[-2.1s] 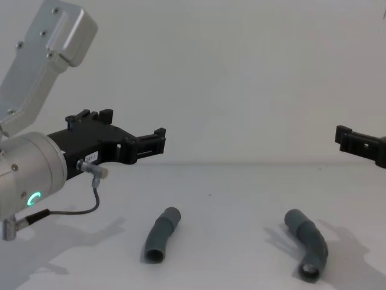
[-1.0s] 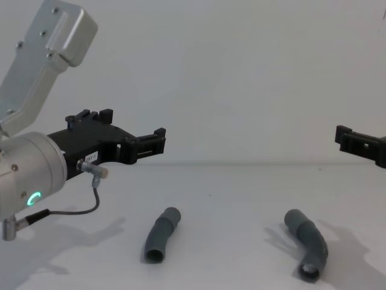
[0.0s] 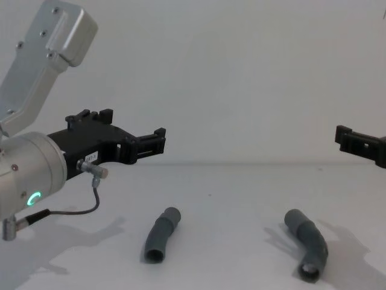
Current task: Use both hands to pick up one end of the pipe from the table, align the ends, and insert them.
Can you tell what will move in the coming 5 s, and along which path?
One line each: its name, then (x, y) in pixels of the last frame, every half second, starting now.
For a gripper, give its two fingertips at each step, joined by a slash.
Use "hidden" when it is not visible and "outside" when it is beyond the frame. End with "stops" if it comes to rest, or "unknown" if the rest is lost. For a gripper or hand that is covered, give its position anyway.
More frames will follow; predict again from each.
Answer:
robot's left gripper: (108, 112)/(159, 132) (108, 112)/(159, 132) (108, 112)/(159, 132) (116, 115)/(165, 135) (130, 132)/(177, 149) (129, 152)/(176, 161) (125, 174)/(174, 178) (124, 185)/(173, 190) (124, 192)/(173, 200) (127, 199)/(175, 207) (124, 205)/(172, 214)

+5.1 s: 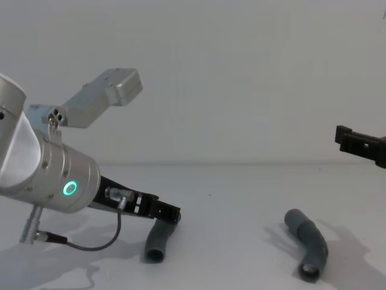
gray hose with white connector: (162, 233) (162, 233) (162, 233) (162, 233) (159, 232) (154, 231) stops
robot's left gripper: (124, 205)/(172, 215) (126, 207)/(174, 218) (129, 212)/(177, 224) (128, 217)/(176, 228) (130, 219)/(171, 228) (140, 222)/(159, 226) stops
robot's right gripper: (343, 139)/outside (343, 139)/outside (343, 139)/outside (343, 139)/outside (343, 139)/outside (343, 139)/outside (343, 139)/outside (335, 151)/outside (324, 182)/(374, 159) (312, 205)/(356, 179) (298, 211)/(342, 189)

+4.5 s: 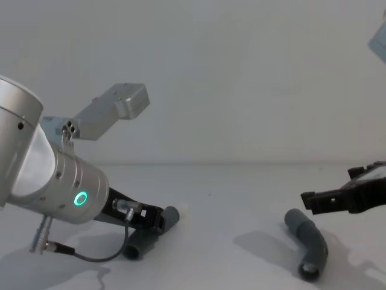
gray hose with white connector: (153, 231) (153, 231) (153, 231) (153, 231) (153, 231) (153, 231) (153, 231) (153, 231) (154, 230) (165, 219) (169, 214)
gray hose with wide socket: (311, 243) (311, 243) (311, 243) (311, 243) (311, 243) (311, 243) (307, 244) (302, 246) (303, 247) (306, 226) (320, 195)
robot's left gripper: (142, 222)/(157, 225) (142, 222)/(157, 225) (142, 222)/(157, 225) (142, 222)/(157, 225) (142, 222)/(157, 225) (142, 222)/(157, 225) (142, 222)/(157, 225) (142, 222)/(157, 225) (142, 222)/(157, 225) (154, 212)/(169, 217) (161, 202)/(176, 209)
robot's right gripper: (312, 205)/(356, 179) (298, 211)/(342, 189) (289, 220)/(333, 201) (288, 235)/(333, 216) (284, 248)/(329, 231) (281, 254)/(326, 238) (283, 255)/(323, 240) (293, 252)/(314, 244) (298, 251)/(310, 246) (301, 231)/(313, 226) (310, 194)/(322, 188)

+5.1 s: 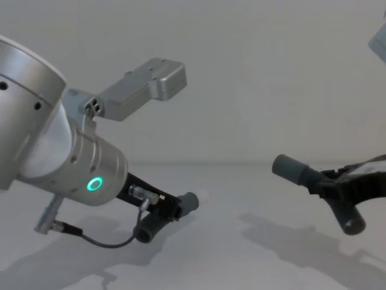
gray hose with white connector: (169, 213) (165, 204) (177, 202) (189, 199) (200, 197) (200, 199) (200, 200) (202, 200) (205, 200) (208, 202) (212, 201)
gray hose with wide socket: (323, 188) (344, 201) (344, 205) (344, 209) (346, 215) (343, 222) (341, 223) (338, 222) (336, 221) (334, 219) (333, 217)
robot's left gripper: (160, 203)/(174, 210) (156, 193)/(169, 201) (173, 180)/(185, 188) (192, 180)/(202, 191) (191, 183)/(199, 196) (192, 184)/(198, 198) (192, 186)/(198, 200) (193, 185)/(199, 198) (196, 186)/(202, 199) (198, 188)/(204, 202) (203, 187)/(209, 201)
robot's right gripper: (315, 191)/(326, 184) (339, 205)/(346, 195) (341, 218)/(345, 205) (342, 218)/(345, 205) (348, 223)/(349, 210) (346, 232)/(346, 219) (341, 230)/(342, 217) (338, 229)/(339, 217) (336, 228)/(337, 216) (334, 224)/(335, 213) (332, 225)/(333, 213)

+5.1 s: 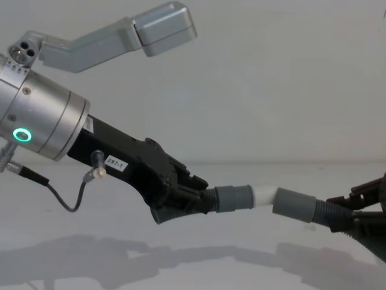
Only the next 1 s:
gray hose with wide socket: (333, 217) (332, 212) (331, 208)
robot's right gripper: (332, 224)/(332, 212) (330, 216)/(331, 205) (330, 213)/(330, 201)

